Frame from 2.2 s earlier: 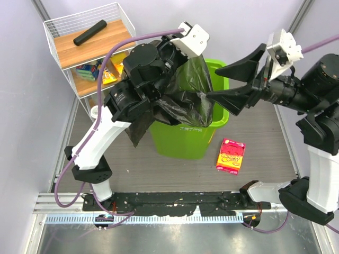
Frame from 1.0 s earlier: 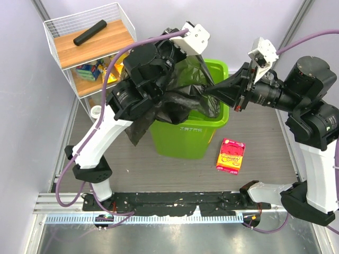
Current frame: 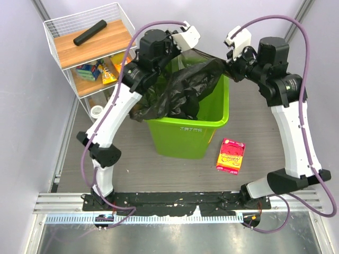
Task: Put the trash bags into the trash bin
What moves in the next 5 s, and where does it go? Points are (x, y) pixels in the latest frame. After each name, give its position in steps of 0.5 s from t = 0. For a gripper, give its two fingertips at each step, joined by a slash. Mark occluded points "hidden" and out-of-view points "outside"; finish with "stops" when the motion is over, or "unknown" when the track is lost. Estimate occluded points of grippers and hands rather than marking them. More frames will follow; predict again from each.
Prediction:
black trash bag: (179, 88) (188, 87) (193, 86) (193, 84) (191, 82) (192, 83) (190, 82) (183, 77) (174, 74) (177, 76) (180, 77)
robot's left gripper: (168, 39)/(168, 39) (172, 43)/(172, 43) (175, 44)/(175, 44) (170, 41)/(170, 42) (156, 40)/(158, 42) (144, 32)/(159, 46) (137, 38)/(152, 47) (123, 36)/(123, 36) (121, 34)/(121, 34) (125, 36)/(125, 36) (128, 37)/(129, 37)
robot's right gripper: (228, 64)/(228, 64) (230, 63)/(230, 63) (233, 64)/(233, 64) (229, 69)/(229, 69) (229, 70)/(229, 70) (233, 70)/(233, 70) (235, 65)/(235, 65) (242, 56)/(244, 54) (234, 61)/(244, 55) (223, 59)/(233, 53) (218, 61)/(222, 60)

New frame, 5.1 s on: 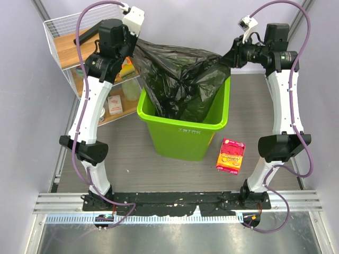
black trash bag: (181, 78) (184, 80) (187, 82) (190, 85) (191, 87) (192, 87) (191, 89) (190, 90) stops
robot's left gripper: (129, 40)/(129, 40) (129, 45)/(129, 45) (132, 53)/(132, 53) (139, 65)/(139, 65) (141, 70)/(141, 70) (141, 70)/(141, 70) (136, 70)/(139, 73) (127, 67)/(136, 78) (122, 64)/(135, 76) (122, 59)/(140, 72) (129, 55)/(144, 65)
robot's right gripper: (219, 61)/(221, 60) (226, 58)/(226, 58) (239, 61)/(239, 61) (239, 75)/(239, 75) (237, 81)/(237, 81) (237, 82)/(238, 81) (237, 88)/(241, 86) (237, 91)/(246, 85) (239, 90)/(250, 82) (241, 90)/(253, 80) (241, 87)/(253, 78)

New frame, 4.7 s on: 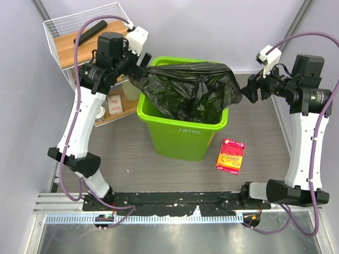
robot's left gripper: (122, 56)/(141, 68) (134, 59)/(147, 68) (143, 64)/(143, 64) (140, 47)/(140, 47) (146, 52)/(146, 52) (146, 66)/(146, 66) (142, 70)/(143, 70) (139, 76)/(140, 77) (132, 77)/(139, 85) (125, 66)/(141, 80) (117, 54)/(137, 67)
robot's right gripper: (241, 90)/(253, 80) (242, 84)/(254, 74) (244, 78)/(257, 69) (242, 72)/(253, 65) (237, 70)/(248, 63) (237, 77)/(237, 77) (236, 87)/(236, 87) (241, 95)/(249, 87) (239, 102)/(248, 92) (239, 103)/(248, 93) (240, 105)/(249, 94)

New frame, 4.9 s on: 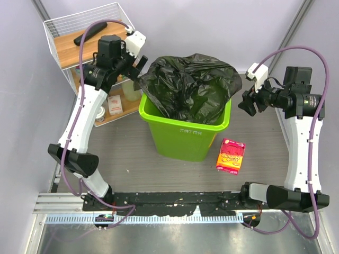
black trash bag: (191, 86) (191, 86) (191, 86) (191, 86) (191, 87) (190, 87) (189, 87) (188, 88) (186, 90) stops
robot's left gripper: (118, 55)/(137, 68) (110, 44)/(132, 60) (126, 63)/(143, 81) (139, 73)/(151, 85) (146, 82)/(146, 82) (141, 84)/(141, 84) (137, 79)/(137, 79) (131, 80)/(131, 80) (130, 95)/(130, 96) (131, 105)/(132, 106) (133, 105)/(133, 105)
robot's right gripper: (240, 105)/(249, 94) (242, 100)/(252, 87) (236, 96)/(246, 81) (234, 92)/(238, 85) (237, 89)/(237, 89) (240, 93)/(240, 93) (243, 91)/(243, 91) (244, 88)/(244, 88) (244, 90)/(244, 90) (241, 95)/(248, 85) (224, 108)/(231, 91)

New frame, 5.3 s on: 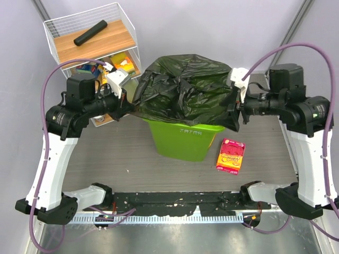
black trash bag: (185, 91) (185, 90) (185, 89) (186, 88) (186, 90) (187, 93) (188, 96) (188, 96) stops
robot's left gripper: (134, 107)/(134, 107) (133, 107)/(133, 107) (133, 107)/(133, 107) (133, 109)/(133, 109) (136, 111)/(136, 111) (138, 117)/(138, 117) (141, 119)/(141, 120) (141, 122)/(142, 122) (135, 113)/(144, 125) (128, 104)/(141, 118) (119, 88)/(133, 94)
robot's right gripper: (214, 121)/(219, 105) (199, 127)/(202, 111) (196, 124)/(197, 119) (198, 117)/(198, 117) (206, 121)/(206, 121) (210, 135)/(210, 135) (214, 140)/(214, 140) (217, 142)/(218, 139) (230, 127)/(237, 116) (231, 98)/(242, 93) (239, 93)/(248, 92)

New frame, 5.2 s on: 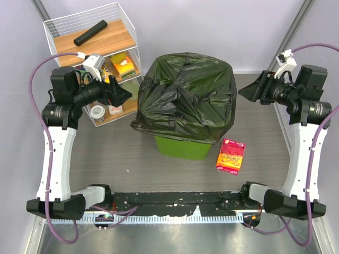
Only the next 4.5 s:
robot's left gripper: (117, 88)/(131, 93) (119, 92)/(131, 96) (119, 92)/(132, 96) (120, 91)/(132, 96) (121, 93)/(133, 98) (130, 102)/(138, 108) (137, 110)/(142, 118) (143, 118)/(144, 118) (143, 120)/(143, 120) (143, 125)/(143, 125)
robot's right gripper: (240, 92)/(247, 92) (236, 89)/(240, 90) (235, 88)/(237, 89) (231, 90)/(233, 91) (231, 91)/(231, 91) (231, 91)/(231, 91) (232, 91)/(232, 91) (234, 92)/(234, 92) (237, 97)/(237, 97) (235, 107)/(235, 107)

